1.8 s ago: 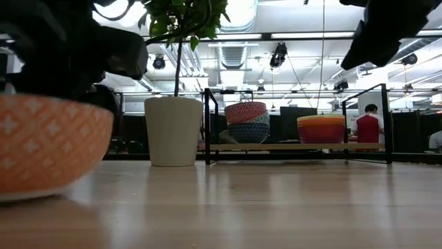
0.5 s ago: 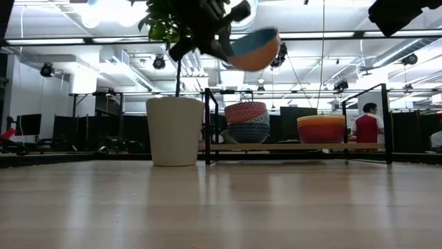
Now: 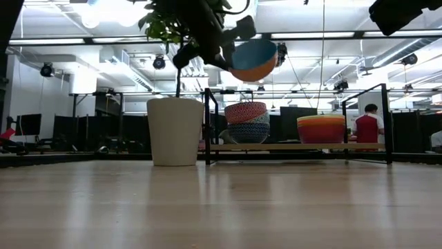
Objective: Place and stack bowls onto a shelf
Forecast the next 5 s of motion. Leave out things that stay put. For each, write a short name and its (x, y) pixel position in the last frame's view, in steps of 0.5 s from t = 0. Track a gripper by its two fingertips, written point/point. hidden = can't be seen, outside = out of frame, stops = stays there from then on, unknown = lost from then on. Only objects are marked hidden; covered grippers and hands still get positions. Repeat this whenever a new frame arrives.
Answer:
orange patterned bowl: (253, 60) (251, 53) (257, 49) (262, 46) (264, 47) (264, 50) (262, 50) (261, 54) (252, 79) (248, 104) (247, 109)
robot's left gripper: (229, 69)/(230, 69) (228, 58)/(228, 58) (234, 48)/(235, 48) (237, 49)/(238, 49) (238, 49)/(239, 48) (238, 49)/(241, 48) (235, 44)/(248, 42) (216, 7)/(228, 5) outside outside (130, 1)/(135, 5)
robot's right gripper: (377, 14)/(377, 14) (355, 13)/(355, 13) outside outside/(283, 3) (272, 32)/(279, 32) (274, 40)/(275, 40) (271, 44)/(272, 44) (270, 56)/(270, 56) (258, 87)/(258, 87) (256, 102)/(257, 103) (260, 91)/(265, 94)

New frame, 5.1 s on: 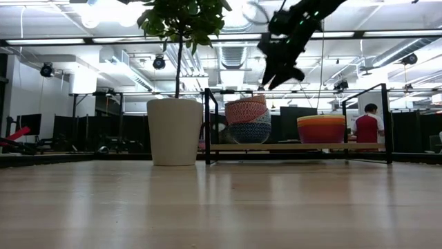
robot's left gripper: (124, 1)/(128, 3) outside (121, 20)/(121, 20) (106, 17)/(106, 17) (100, 28)/(100, 28) (106, 46)/(106, 46) (108, 51)/(108, 51) (109, 55)/(109, 55) stops
robot's right gripper: (263, 86)/(269, 89) (282, 39)/(279, 46) (326, 36)/(321, 42) (347, 53)/(343, 55) (353, 62)/(349, 64) (351, 72)/(347, 72) (350, 79)/(346, 81) stops

